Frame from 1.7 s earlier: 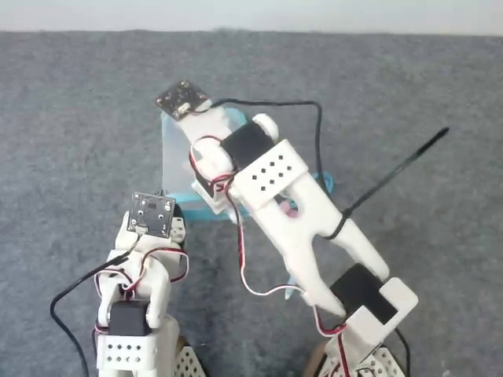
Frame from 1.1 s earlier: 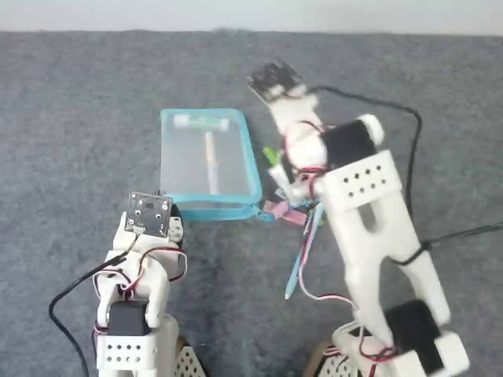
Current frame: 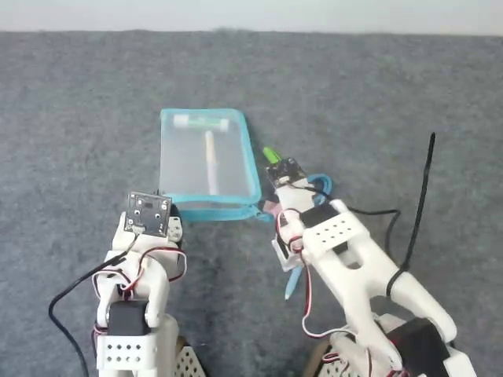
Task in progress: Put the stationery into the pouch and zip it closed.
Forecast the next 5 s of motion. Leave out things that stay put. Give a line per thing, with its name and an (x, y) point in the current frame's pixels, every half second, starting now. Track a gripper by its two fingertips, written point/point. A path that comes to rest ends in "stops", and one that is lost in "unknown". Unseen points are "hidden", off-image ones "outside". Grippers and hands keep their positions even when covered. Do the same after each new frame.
translucent blue zip pouch: (208, 164) (208, 164) (208, 164) (208, 164) (208, 164) (208, 164) (208, 164) (208, 164) (208, 164) (199, 158) (193, 154)
light blue pen: (304, 251) (305, 252) (343, 224) (352, 216) (351, 215) (351, 214) (313, 224) (277, 240) (244, 222) (204, 179) (173, 156)
cream pastel pen: (211, 163) (211, 163) (211, 163) (211, 163) (211, 163) (211, 163) (211, 163) (211, 163) hidden hidden (189, 155)
green and white glue stick: (201, 123) (201, 123) (201, 123) (201, 123) (201, 123) (201, 123) (201, 123) (201, 123) (201, 123) (185, 122) (174, 122)
right gripper: (292, 250)/(316, 240) (300, 252)/(313, 248) (338, 221)/(348, 221) (347, 215)/(357, 214) (347, 217)/(357, 215) (347, 218)/(357, 216) (318, 237)/(327, 232) (284, 252)/(292, 244) (248, 231)/(256, 224) (214, 193)/(224, 185) (198, 176)/(221, 163)

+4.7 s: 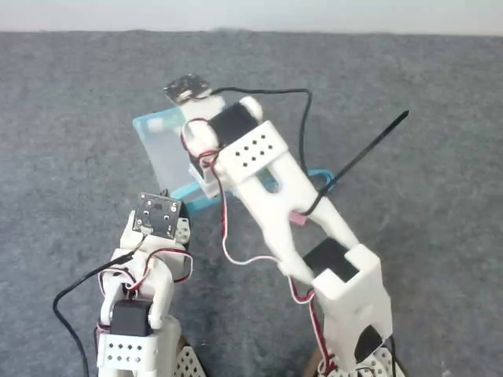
light blue pen: (186, 161) (173, 157) (173, 158) (173, 158) (174, 157) (177, 157) stops
green and black marker: hidden hidden (292, 186) (291, 186) (304, 181) (331, 172) (341, 169) (341, 169) (341, 169) (341, 170) (335, 172)
right gripper: (201, 178)/(212, 170) (229, 177)/(252, 165) (275, 179)/(297, 170) (276, 179)/(294, 171) (304, 175)/(319, 170) (353, 168)/(371, 168) (363, 169)/(383, 169) (347, 176)/(368, 172) (333, 182)/(355, 177) (334, 187)/(351, 184) (335, 189)/(345, 186)

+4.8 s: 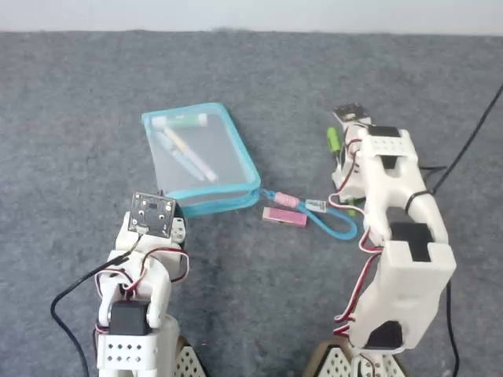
translucent blue zip pouch: (200, 158) (200, 158) (200, 158) (200, 158) (200, 158) (200, 158) (200, 158) (200, 157) (188, 151) (192, 154) (193, 156)
light blue pen: (178, 156) (178, 156) (179, 156) (180, 156) (180, 156) (180, 156) (180, 156) (179, 154) (169, 150) (174, 152) (176, 153)
green and black marker: (342, 171) (325, 173) (298, 197) (271, 222) (254, 239) (255, 236) (239, 209) (217, 180) (178, 169) (170, 167) (167, 160)
cream pastel pen: (190, 155) (190, 155) (191, 154) (191, 154) (191, 154) (191, 154) (191, 154) (192, 152) (181, 144) (193, 146) (195, 146)
green and white glue stick: (179, 121) (179, 121) (179, 121) (179, 121) (179, 121) (179, 121) (179, 121) (179, 121) (163, 121) (166, 120) (167, 120)
right gripper: (340, 187)/(350, 185) (328, 192)/(338, 188) (305, 215)/(314, 209) (282, 238)/(289, 231) (275, 259)/(282, 251) (272, 254)/(279, 246) (253, 227)/(261, 219) (227, 195)/(235, 187) (201, 180)/(220, 167) (234, 193)/(256, 178) (271, 226)/(293, 213)

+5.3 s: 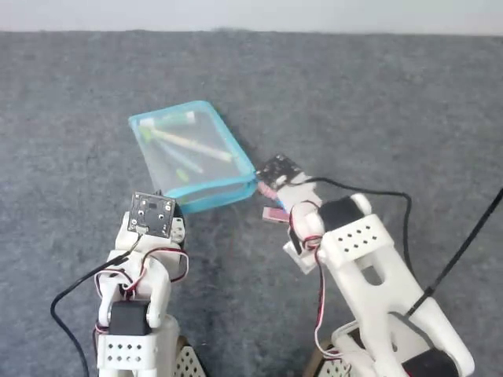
pink eraser: (284, 217) (284, 217) (284, 217) (284, 217) (284, 217) hidden hidden hidden (304, 257) (312, 267) (313, 261)
green and white glue stick: (167, 120) (167, 120) (167, 120) (167, 120) (167, 120) (167, 120) (167, 120) (170, 120) (177, 120) (182, 120) (182, 120)
right gripper: (292, 248)/(313, 236) (302, 240)/(321, 229) (317, 204)/(336, 196) (312, 189)/(332, 182) (288, 205)/(308, 196) (266, 221)/(284, 207) (266, 222)/(282, 209) (277, 230)/(288, 220) (291, 251)/(301, 242) (301, 263)/(310, 254) (305, 261)/(315, 252)

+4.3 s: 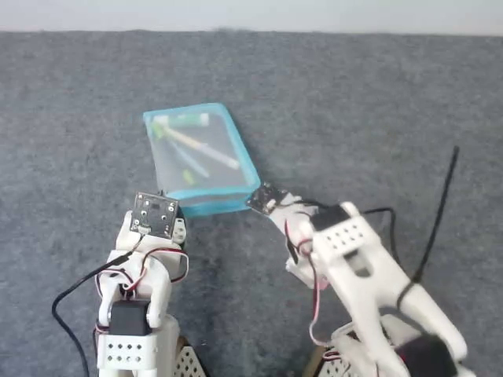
translucent blue zip pouch: (201, 159) (201, 159) (201, 159) (201, 159) (201, 159) (201, 159) (194, 155) (188, 152) (194, 156) stops
light blue pen: (185, 156) (185, 156) (185, 156) (185, 156) (185, 156) (185, 156) (178, 154) (174, 153) (178, 154) (174, 154) (174, 154)
green and black marker: (174, 154) (174, 154) (174, 154) (174, 154) (174, 154) (174, 154) (168, 154) (164, 154) (168, 155) (163, 153) (163, 152)
pink eraser: (312, 270) (313, 263) (313, 257) (314, 250) (263, 233) hidden hidden hidden (219, 180) (210, 173) (209, 170)
cream pastel pen: (201, 148) (201, 148) (201, 148) (201, 148) (201, 148) (201, 148) (195, 145) (189, 143) (193, 145) stops
green and white glue stick: (182, 120) (182, 120) (182, 120) (182, 120) (182, 120) (182, 120) (172, 120) (164, 120) (168, 120) stops
right gripper: (299, 264)/(308, 255) (303, 262)/(313, 253) (308, 259)/(318, 251) (313, 257)/(323, 249) (265, 244)/(275, 236) (230, 225)/(240, 216) (216, 197)/(226, 188) (214, 176)/(227, 166) (218, 171)/(238, 159) (252, 202)/(271, 189) (251, 222)/(268, 207)

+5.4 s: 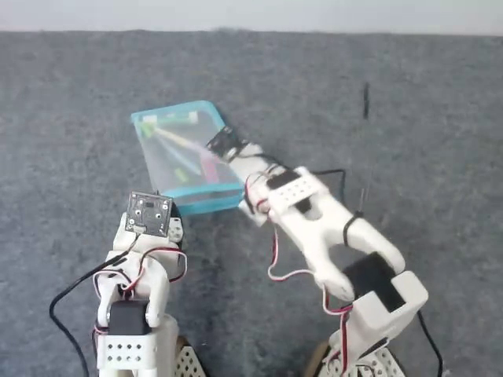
translucent blue zip pouch: (191, 156) (206, 160) (216, 166) (218, 170) (217, 170) (217, 170) (217, 170) (222, 169) (239, 184) stops
light blue pen: (175, 154) (192, 153) (203, 157) (206, 161) (205, 162) (205, 162) (205, 162) (207, 161) (230, 174) (237, 178) (234, 176)
green and black marker: (163, 152) (181, 151) (191, 154) (192, 156) (192, 156) (192, 156) (192, 156) (195, 157) (220, 167) (227, 169) (224, 167)
pink eraser: (210, 168) (214, 162) (220, 162) (224, 164) (222, 163) (222, 163) (222, 163) (226, 161) (246, 179) (251, 184) (249, 182)
cream pastel pen: (191, 147) (212, 149) (222, 153) (223, 157) (223, 158) (223, 158) (224, 158) (229, 156) (252, 177) (258, 182) (256, 179)
green and white glue stick: (170, 119) (202, 121) (216, 123) (215, 124) (215, 124) (215, 124) (215, 124) (219, 124) (259, 144) (269, 147) (263, 142)
left gripper: (161, 195)/(171, 205) (157, 195)/(167, 205) (165, 199)/(175, 210) (172, 202)/(181, 214) (170, 202)/(179, 214) (170, 202)/(178, 214) (170, 202)/(178, 214) (172, 201)/(181, 213) (176, 201)/(184, 213) (178, 202)/(187, 215) (181, 204)/(189, 217)
right gripper: (255, 206)/(268, 196) (263, 200)/(271, 193) (260, 214)/(266, 209) (255, 239)/(266, 227) (269, 240)/(286, 225) (257, 242)/(274, 227) (262, 234)/(272, 226) (248, 234)/(255, 228) (219, 259)/(223, 252) (233, 264)/(242, 248) (265, 258)/(283, 231)

